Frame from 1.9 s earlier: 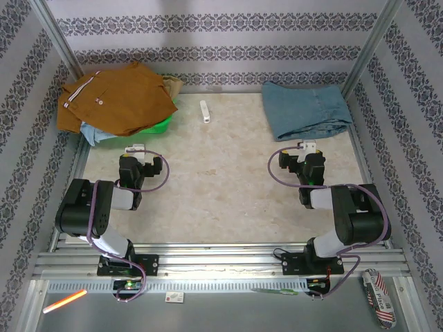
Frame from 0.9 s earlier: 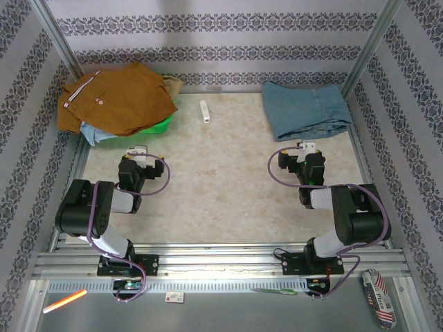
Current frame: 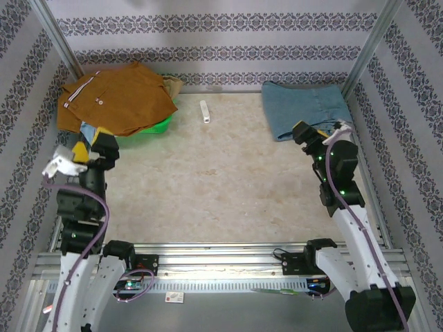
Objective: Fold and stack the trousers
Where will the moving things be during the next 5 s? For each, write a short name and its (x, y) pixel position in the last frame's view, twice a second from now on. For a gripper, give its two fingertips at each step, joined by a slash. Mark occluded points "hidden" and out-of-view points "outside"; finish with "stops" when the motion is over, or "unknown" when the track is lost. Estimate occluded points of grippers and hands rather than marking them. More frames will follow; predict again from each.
brown trousers: (116, 99) (116, 99) (116, 99) (116, 100) (116, 102) (116, 104) (123, 116) (126, 120) (126, 120) (126, 120) (135, 128)
robot's left gripper: (83, 141)/(103, 128) (126, 118)/(154, 113) (139, 119)/(160, 123) (149, 118)/(149, 118) (143, 92)/(143, 92) (201, 89)/(201, 89) (121, 115)/(152, 111) (96, 135)/(117, 120) (102, 110)/(124, 100) (104, 104)/(122, 99) (124, 93)/(124, 93)
robot's right gripper: (299, 122)/(314, 131) (277, 142)/(291, 152) (274, 147)/(289, 158) (274, 148)/(288, 159) (268, 149)/(282, 159) (263, 144)/(278, 154) (263, 144)/(278, 154) (260, 145)/(275, 156) (257, 150)/(273, 160) (254, 152)/(270, 162) (253, 147)/(269, 156)

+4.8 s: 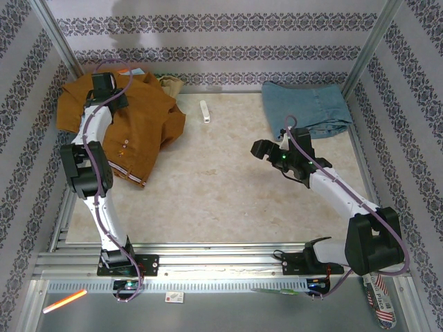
brown trousers: (126, 120) (148, 139) (170, 158) (171, 160) (173, 163) (175, 162) (179, 159) (196, 164) (208, 171) (210, 172) (213, 174)
robot's left gripper: (115, 99)/(116, 99) (187, 92)/(187, 92) (250, 201)/(251, 201) (193, 161)/(218, 172) (105, 188)/(123, 168) (114, 192)/(121, 184) (142, 135)/(142, 134) (306, 137)/(306, 137) (317, 178)/(339, 192) (160, 129)/(184, 121) (138, 106)/(159, 95)
robot's right gripper: (253, 149)/(269, 158) (255, 144)/(271, 154) (280, 131)/(294, 144) (268, 136)/(284, 147) (231, 148)/(251, 151) (252, 143)/(272, 149) (277, 138)/(296, 148) (327, 134)/(340, 153) (343, 136)/(354, 157) (257, 137)/(276, 145) (253, 136)/(274, 143)

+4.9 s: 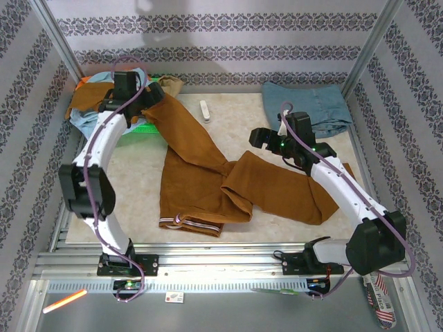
brown trousers: (210, 172) (225, 180) (241, 188) (260, 194) (270, 199) (269, 199) (268, 199) (267, 197) (232, 189) (213, 183) (217, 179)
robot's left gripper: (137, 104)/(157, 92) (153, 101)/(153, 101) (228, 110)/(228, 110) (325, 198)/(325, 198) (293, 176)/(307, 191) (195, 159)/(219, 161) (157, 209)/(176, 204) (169, 202)/(169, 202) (130, 157)/(130, 157) (113, 151)/(113, 151) (116, 149)/(117, 149)
robot's right gripper: (253, 137)/(274, 143) (255, 135)/(275, 142) (267, 134)/(287, 143) (323, 148)/(338, 168) (324, 149)/(338, 170) (290, 143)/(308, 156) (238, 190)/(261, 188) (263, 200)/(263, 200) (324, 149)/(324, 149) (344, 148)/(344, 148) (317, 114)/(321, 118)

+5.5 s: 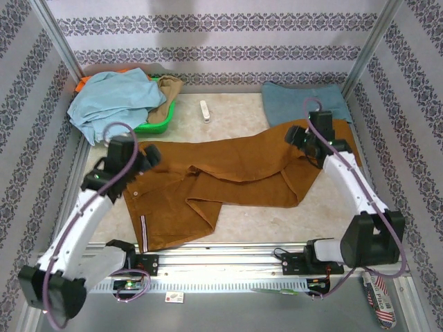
brown trousers: (224, 176) (224, 175) (223, 174) (222, 174) (221, 178) (219, 179) (214, 181) (210, 186) (210, 186) (212, 186) (217, 188)
robot's left gripper: (132, 164)/(153, 153) (154, 210)/(174, 200) (150, 212)/(165, 200) (141, 204)/(154, 189) (125, 202)/(139, 186) (160, 202)/(176, 191) (127, 205)/(138, 188) (132, 192)/(145, 177) (136, 192)/(150, 177) (138, 190)/(151, 176) (143, 187)/(155, 174)
robot's right gripper: (292, 135)/(306, 142) (280, 173)/(294, 179) (293, 168)/(293, 169) (346, 189)/(347, 194) (318, 168)/(325, 180) (249, 183)/(257, 185) (287, 169)/(298, 176) (282, 186)/(297, 191) (290, 199)/(294, 200) (314, 185)/(314, 185) (364, 194)/(372, 212)

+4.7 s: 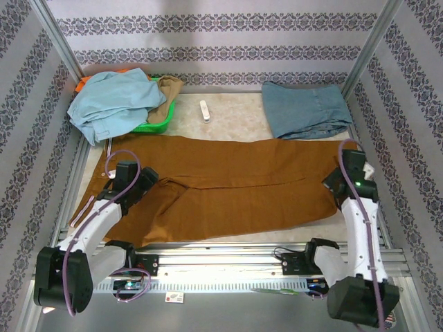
robot's left gripper: (140, 189)/(153, 175) (143, 186)/(156, 172) (143, 190)/(157, 177) (130, 202)/(139, 186) (127, 192)/(137, 176) (133, 179)/(145, 165) (112, 187)/(119, 171) (122, 169)/(133, 152) (151, 196)/(167, 184) (153, 189)/(169, 176) (103, 203)/(112, 181)
robot's right gripper: (339, 185)/(339, 185) (355, 184)/(363, 204) (252, 188)/(253, 189) (262, 194)/(265, 195) (266, 172)/(271, 175) (247, 169)/(251, 170) (233, 163)/(238, 165) (251, 177)/(258, 180) (273, 199)/(278, 202) (275, 184)/(280, 187) (266, 174)/(272, 177)

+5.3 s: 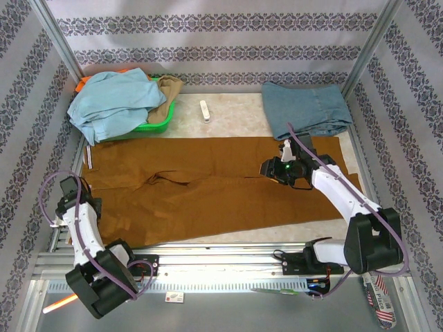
brown trousers: (209, 186) (209, 186) (209, 186) (213, 184) (213, 184) (215, 182) (217, 179) (213, 175) (207, 177) (201, 179) (198, 169)
robot's left gripper: (90, 237)/(93, 211) (97, 249)/(99, 225) (98, 241)/(98, 233) (97, 224)/(97, 224) (101, 212)/(101, 212) (102, 202)/(102, 202) (98, 194)/(98, 194) (92, 190)/(92, 190) (80, 181)/(80, 181) (80, 160)/(80, 160) (92, 142)/(92, 142)
robot's right gripper: (261, 173)/(268, 176) (259, 172)/(269, 177) (259, 172)/(269, 177) (261, 171)/(271, 177) (293, 185)/(301, 196) (293, 218)/(299, 231) (295, 223)/(295, 223) (299, 198)/(299, 198) (308, 192)/(309, 192) (298, 164)/(298, 164) (284, 135)/(284, 135)

